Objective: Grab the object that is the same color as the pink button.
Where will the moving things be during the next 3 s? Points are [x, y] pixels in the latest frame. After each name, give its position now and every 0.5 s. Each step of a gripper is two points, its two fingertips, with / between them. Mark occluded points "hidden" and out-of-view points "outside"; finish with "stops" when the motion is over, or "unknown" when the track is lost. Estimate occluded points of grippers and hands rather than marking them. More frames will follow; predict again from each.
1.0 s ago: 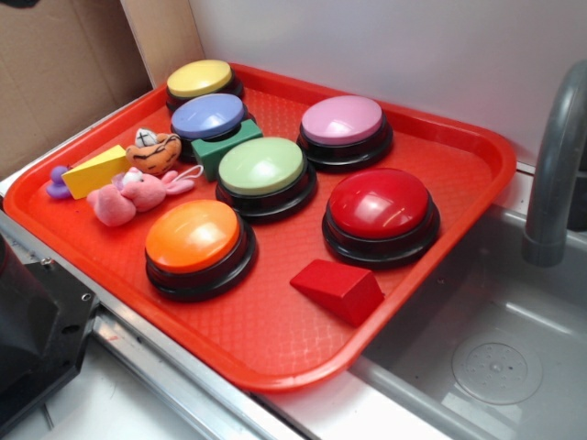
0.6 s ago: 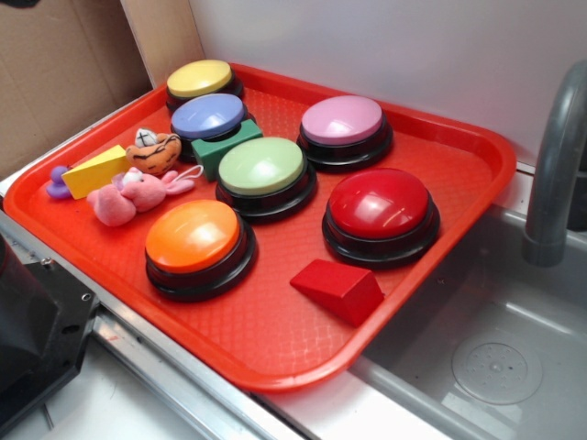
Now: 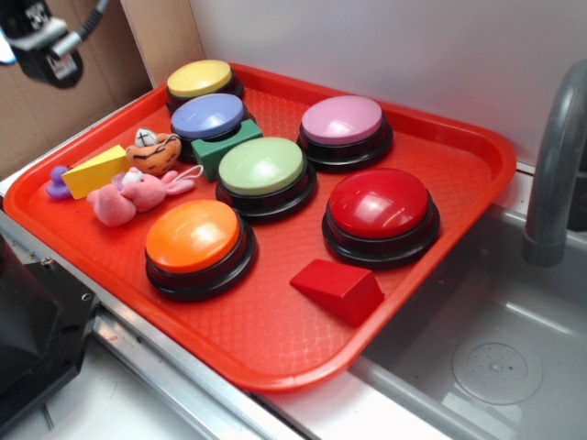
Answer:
pink plush bunny: [134, 194] [134, 194] [134, 196] [139, 195] [143, 193] [141, 171] [149, 110]
robot's right gripper: [15, 65]/[65, 82] [39, 135]/[95, 149] [55, 167]/[113, 178] [93, 195]/[149, 206] [110, 209]/[160, 217] [118, 209]/[150, 214] [130, 122]/[162, 131]

